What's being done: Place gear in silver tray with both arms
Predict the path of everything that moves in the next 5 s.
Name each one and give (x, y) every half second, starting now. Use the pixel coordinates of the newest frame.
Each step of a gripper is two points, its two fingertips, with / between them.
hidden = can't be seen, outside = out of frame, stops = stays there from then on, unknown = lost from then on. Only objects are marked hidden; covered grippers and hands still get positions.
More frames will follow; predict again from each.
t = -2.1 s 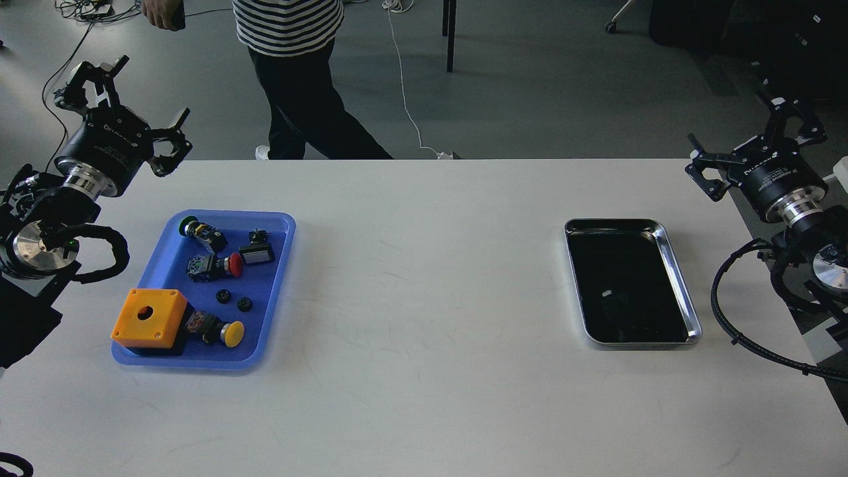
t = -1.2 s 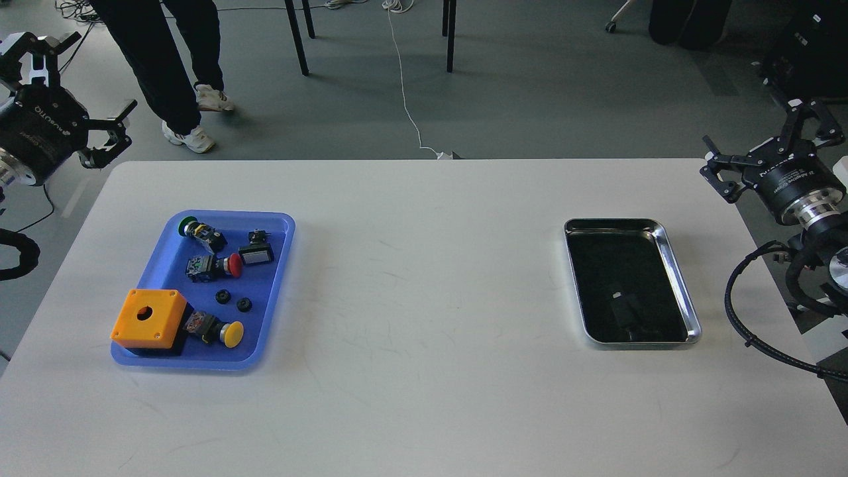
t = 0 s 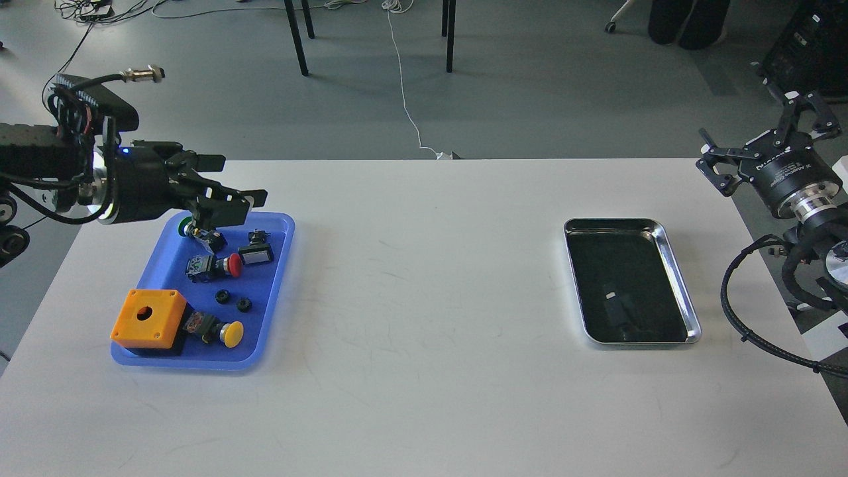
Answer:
robot's left gripper: (262, 199)/(224, 170) (265, 300)/(240, 271) (248, 303)/(224, 279) (245, 311)/(224, 287) (246, 315)/(229, 292) (255, 318)/(238, 295) (259, 318)/(243, 294) (256, 316)/(240, 294) (254, 318)/(240, 299) (253, 314)/(243, 300) (251, 311)/(245, 303)

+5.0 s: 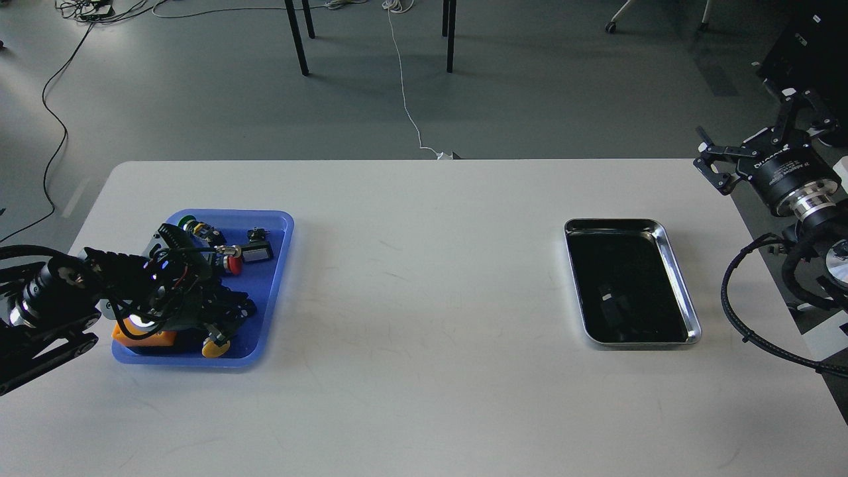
small black gear: (246, 305) (246, 303) (265, 268) (379, 279) (424, 301) (429, 311) stops
robot's left gripper: (251, 311)/(245, 303) (250, 309)/(246, 303) (271, 266)/(267, 260) (393, 274)/(390, 267) (429, 303)/(426, 295) (432, 314)/(426, 300) (436, 315)/(423, 288) (431, 184)/(397, 175) (278, 47)/(274, 94) (246, 68)/(243, 113) (238, 70)/(234, 115)
robot's right gripper: (766, 84)/(702, 126) (768, 84)/(704, 126) (769, 82)/(705, 124) (787, 79)/(721, 121) (789, 78)/(722, 120) (785, 81)/(719, 123) (786, 80)/(721, 123) outside/(700, 53) outside/(589, 23) (424, 233)/(470, 214) (466, 296)/(496, 266)

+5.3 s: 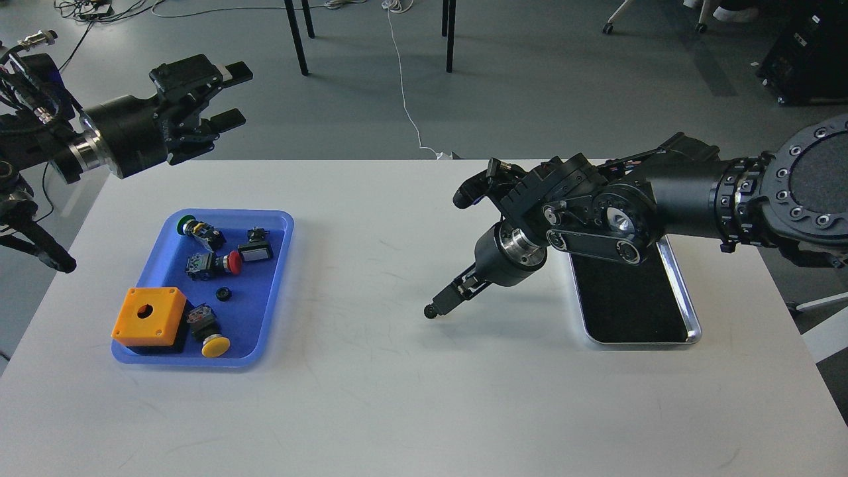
small black gear: (431, 311) hidden (431, 311) (431, 311) hidden hidden (431, 311) (431, 313) (424, 301) (414, 291) (485, 246)
robot's right gripper: (439, 311)/(472, 287) (421, 317)/(450, 297) (415, 306)/(440, 291) (412, 301)/(436, 286) (419, 314)/(441, 296) (415, 318)/(434, 297) (416, 325)/(433, 306) (424, 317)/(430, 310) (423, 312)/(428, 307) (408, 291)/(412, 286) (471, 248)/(476, 243)

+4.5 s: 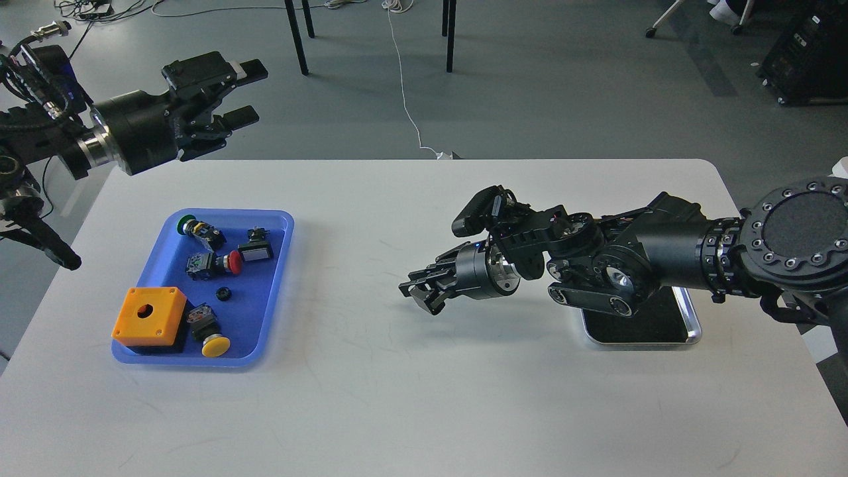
small black gear: (413, 290) (493, 241) (605, 241) hidden hidden (627, 298) stops
robot's left gripper: (256, 67)/(251, 111) (257, 66)/(252, 110) (266, 74)/(259, 116) (275, 81)/(267, 122) (285, 85)/(275, 125) (283, 100)/(268, 139) (279, 206)/(242, 206) (267, 263)/(234, 240) (238, 288)/(213, 271) (232, 290)/(209, 276) (232, 295)/(211, 283)
robot's right gripper: (406, 290)/(410, 285) (483, 244)/(489, 239) (604, 246)/(610, 242) (625, 286)/(636, 280) (616, 297)/(651, 276) (608, 108)/(647, 113) (673, 12)/(657, 67) (707, 42)/(658, 95) (701, 41)/(652, 94) (683, 36)/(634, 90) (681, 36)/(632, 90)

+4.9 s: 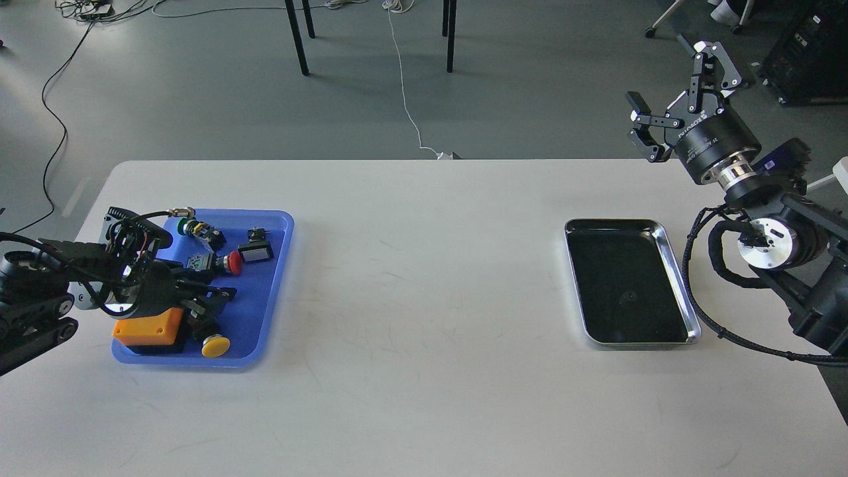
small black gear: hidden (224, 294) (224, 294) (224, 294) (236, 288) (261, 267) (285, 247) (355, 252) (408, 284) (461, 316) (469, 321)
robot's left gripper: (232, 294)/(211, 281) (232, 295)/(213, 284) (236, 301)/(218, 289) (235, 298)/(217, 287) (238, 298)/(228, 291) (236, 296)/(228, 291) (261, 251)/(253, 246) (401, 250)/(394, 243) (482, 316)/(476, 308) (487, 325)/(474, 310) (474, 294)/(439, 266)
robot's right gripper: (681, 36)/(632, 90) (680, 37)/(631, 91) (680, 38)/(631, 91) (669, 38)/(621, 91) (668, 35)/(620, 89) (668, 35)/(620, 89) (668, 34)/(619, 88) (712, 29)/(658, 85) (787, 54)/(735, 112) (791, 56)/(738, 113) (779, 53)/(727, 111)

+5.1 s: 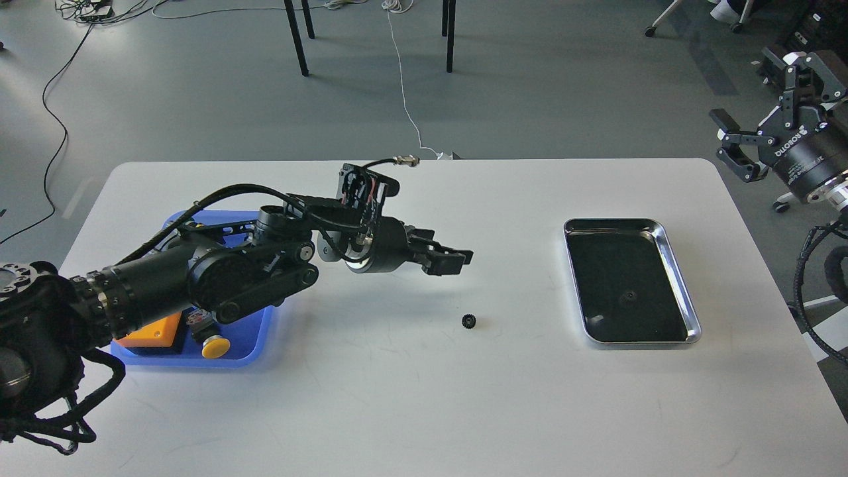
small black gear: (469, 321) (469, 321) (469, 321) (469, 321) (469, 321) hidden hidden (469, 321) (469, 321) (461, 293) (570, 242)
robot's left gripper: (466, 240)/(427, 225) outside/(272, 56) outside/(220, 50) outside/(207, 46) outside/(213, 58) outside/(218, 63) outside/(211, 61) stops
robot's right gripper: (757, 45)/(708, 105) (600, 63)/(595, 115) (462, 244)/(497, 222) (469, 302)/(484, 258) (470, 309)/(485, 276) (457, 332)/(473, 303) (458, 331)/(472, 306) (466, 330)/(474, 314) (467, 326)/(470, 319) (449, 307)/(453, 300) (571, 244)/(575, 238)

